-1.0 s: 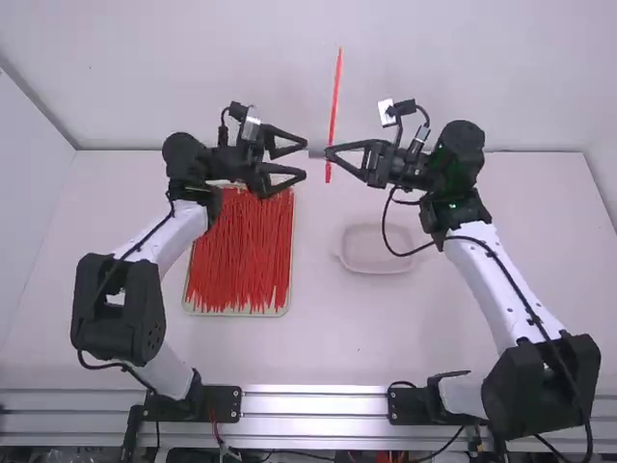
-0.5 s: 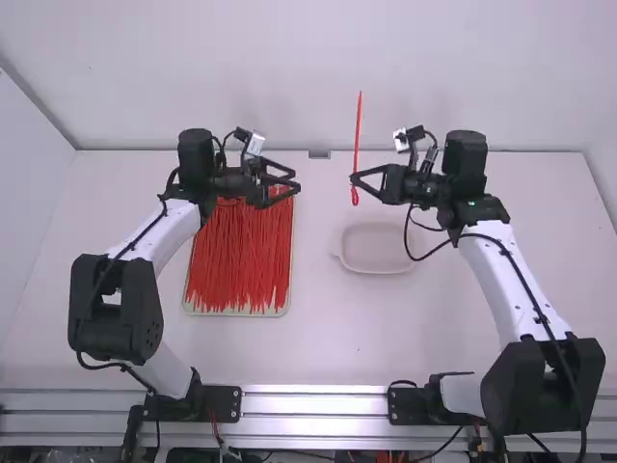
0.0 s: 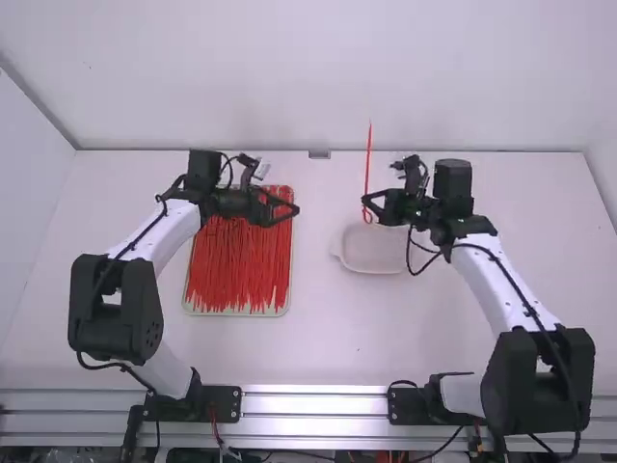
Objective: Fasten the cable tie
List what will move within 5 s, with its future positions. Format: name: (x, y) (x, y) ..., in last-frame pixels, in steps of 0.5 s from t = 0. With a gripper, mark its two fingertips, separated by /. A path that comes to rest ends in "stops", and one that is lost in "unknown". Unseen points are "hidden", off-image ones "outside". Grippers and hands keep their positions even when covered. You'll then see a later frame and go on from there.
red cable tie: (367, 176) (391, 206) (385, 224) (379, 242) stops
robot's left gripper: (283, 202)/(298, 211) (269, 211)/(291, 219) (267, 212)/(290, 219) (266, 211)/(290, 219) (257, 216)/(283, 221) (248, 206)/(273, 211) (232, 206)/(253, 210) (208, 223)/(220, 224) (209, 262)/(209, 262) (210, 284)/(210, 284) (206, 271)/(206, 271)
robot's right gripper: (364, 199)/(364, 199) (384, 225)/(384, 225) (382, 232)/(383, 233) (379, 227)/(401, 233) (380, 227)/(415, 236) (403, 236)/(436, 246) (421, 273)/(443, 276) (429, 276)/(439, 276) (441, 266)/(441, 266) stops

